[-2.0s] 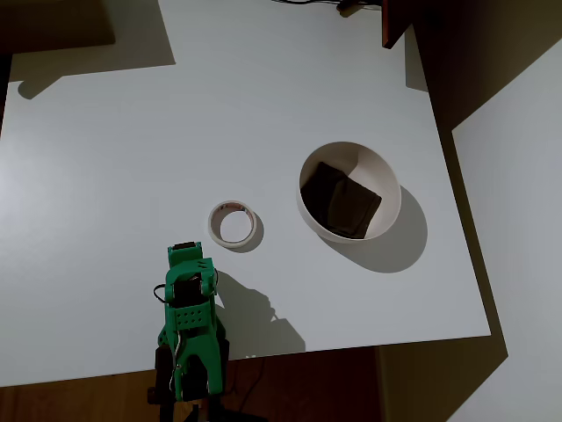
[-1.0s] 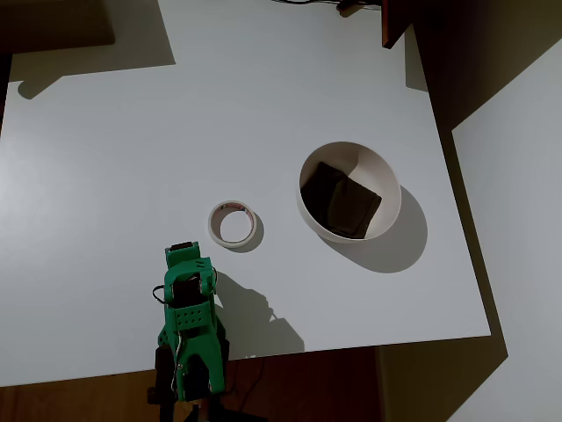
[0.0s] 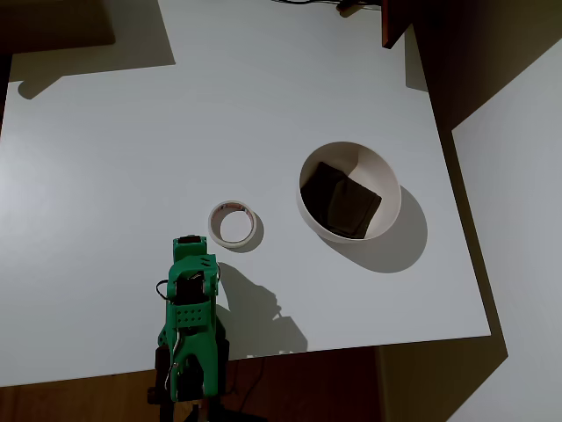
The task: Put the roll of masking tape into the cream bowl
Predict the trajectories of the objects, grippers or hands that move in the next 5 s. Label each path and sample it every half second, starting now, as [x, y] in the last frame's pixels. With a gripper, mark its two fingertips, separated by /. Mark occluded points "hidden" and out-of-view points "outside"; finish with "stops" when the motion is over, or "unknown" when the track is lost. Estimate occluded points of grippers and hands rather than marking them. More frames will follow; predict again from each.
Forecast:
roll of masking tape: [233, 224] [233, 224] [233, 224] [233, 224] [233, 224] [233, 224] [233, 224] [233, 224] [233, 223] [231, 220] [256, 200]
gripper: [193, 240]/[193, 240] [205, 231]/[206, 231] [215, 234]/[215, 234] [219, 236]/[222, 224] [217, 238]/[221, 227] [224, 238]/[229, 225] [214, 242]/[219, 228] [219, 243]/[224, 231] [223, 245]/[227, 235] [222, 243]/[223, 240] [225, 227]/[226, 224]

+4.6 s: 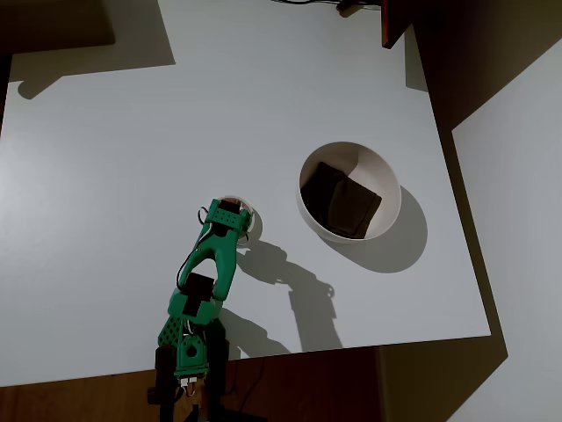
roll of masking tape: [231, 220] [262, 195] [293, 171] [324, 146] [348, 162] [372, 177] [370, 185] [350, 188] [342, 189] stops
gripper: [223, 242]/[224, 239] [226, 223]/[227, 220] [256, 202]/[257, 199] [308, 166]/[311, 163] [343, 169]/[346, 166] [367, 200]/[369, 198] [350, 187]/[352, 185] [360, 191]/[383, 172] [355, 180]/[356, 180] [260, 151]/[260, 151] [200, 189]/[200, 189]

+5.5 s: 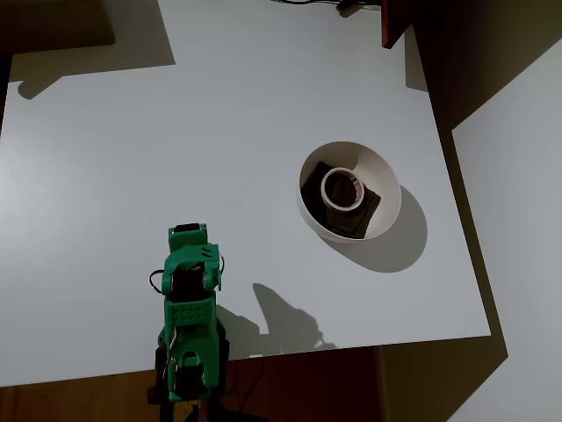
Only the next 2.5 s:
gripper: [194, 229]/[194, 229] [193, 240]/[193, 240] [189, 245]/[189, 245] [191, 250]/[191, 250] stops

